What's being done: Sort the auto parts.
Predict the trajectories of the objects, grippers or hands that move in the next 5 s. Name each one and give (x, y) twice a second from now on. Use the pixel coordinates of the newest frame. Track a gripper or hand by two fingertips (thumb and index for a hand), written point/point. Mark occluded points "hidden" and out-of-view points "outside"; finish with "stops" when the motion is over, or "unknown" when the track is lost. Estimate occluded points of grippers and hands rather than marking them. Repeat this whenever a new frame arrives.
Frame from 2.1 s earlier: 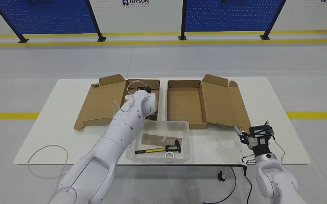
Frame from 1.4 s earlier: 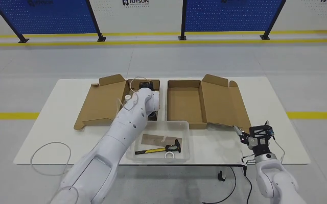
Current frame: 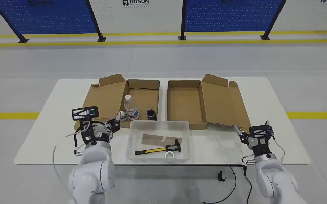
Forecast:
robot's left gripper: (85, 119)/(122, 113) (76, 129)/(112, 118) stops
robot's right gripper: (237, 125)/(271, 122) (237, 125)/(271, 122) (234, 119)/(269, 115) (205, 109)/(233, 91) (182, 127)/(200, 109) (184, 128)/(200, 109) (178, 135)/(191, 112) (172, 147)/(182, 122) (170, 148)/(174, 136) (169, 151)/(172, 143) (169, 153)/(171, 146)

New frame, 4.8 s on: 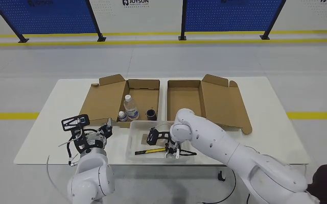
white tape roll: (169, 156) (169, 156) (169, 156) (169, 155) (169, 155) (170, 155) (169, 154) (165, 149) (157, 142) (158, 140) (158, 139)
black and yellow caliper: (161, 149) (161, 149) (161, 148) (162, 142) stops
robot's right gripper: (169, 152)/(171, 145) (170, 153)/(171, 148) (169, 153)/(171, 146) (168, 151)/(170, 142) (170, 152)/(172, 144) (170, 152)/(172, 147) (170, 152)/(171, 148) (167, 144)/(167, 143) (158, 137)/(158, 136) (157, 139)/(157, 138) (159, 135)/(160, 134)

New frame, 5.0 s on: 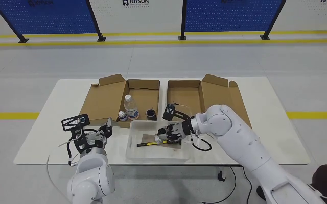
white tape roll: (158, 139) (185, 108) (203, 104) (204, 110) (201, 112) (198, 114) (196, 115) (196, 115) hidden hidden hidden
human hand on the right: outside outside (306, 105)/(317, 95) (294, 114)/(301, 102) (291, 118)/(297, 106) (293, 121)/(298, 108) (312, 119)/(311, 106) outside outside (325, 151)/(323, 145) (324, 149)/(318, 150)
robot's right gripper: (159, 135)/(160, 134) (190, 103)/(190, 102) (209, 102)/(210, 102) (209, 109)/(210, 108) (205, 109)/(205, 109) (198, 109)/(208, 106) (181, 106)/(201, 94) (172, 127)/(186, 102) (171, 151)/(176, 123) (175, 154)/(177, 129) (174, 146)/(176, 131)

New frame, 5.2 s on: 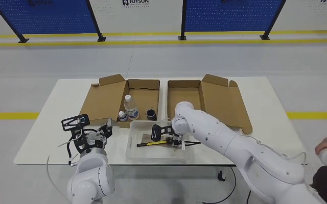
black and yellow caliper: (162, 142) (161, 142) (160, 143) (159, 144) (159, 144) (159, 143) (156, 140) (152, 135) (147, 132) (143, 129) (147, 122)
human hand on the right: (323, 147)/(316, 153) (323, 150)/(316, 156) (324, 151)/(318, 157) (324, 153)/(319, 160) (324, 152)/(318, 159) (324, 151)/(318, 157) (325, 151)/(320, 154) (326, 149)/(324, 146) outside outside outside
robot's right gripper: (174, 145)/(175, 132) (172, 145)/(173, 132) (167, 146)/(168, 135) (167, 145)/(168, 133) (168, 146)/(168, 136) (169, 143)/(170, 136) (164, 141)/(165, 134) (162, 137)/(163, 131) (157, 134)/(158, 128) (152, 133)/(154, 127) (154, 131)/(157, 125)

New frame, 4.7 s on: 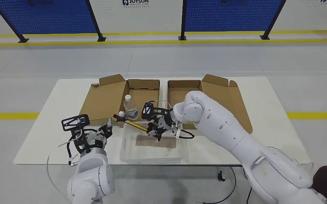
black and yellow caliper: (141, 127) (150, 119) (157, 114) (172, 96) (195, 89) (191, 90) (184, 102) (181, 104) stops
human hand on the right: outside outside outside (322, 118)/(324, 110) (300, 110)/(313, 105) (287, 117)/(299, 110) (286, 121)/(298, 114) (298, 114)/(310, 110) (305, 110)/(317, 108) outside outside
robot's right gripper: (150, 132)/(152, 126) (157, 129)/(160, 124) (162, 125)/(165, 121) (174, 107)/(179, 105) (195, 98)/(201, 98) (191, 98)/(196, 99) (185, 101)/(194, 104) (181, 94)/(197, 98) (184, 90)/(202, 91) (194, 108)/(213, 106) (209, 115)/(228, 113)

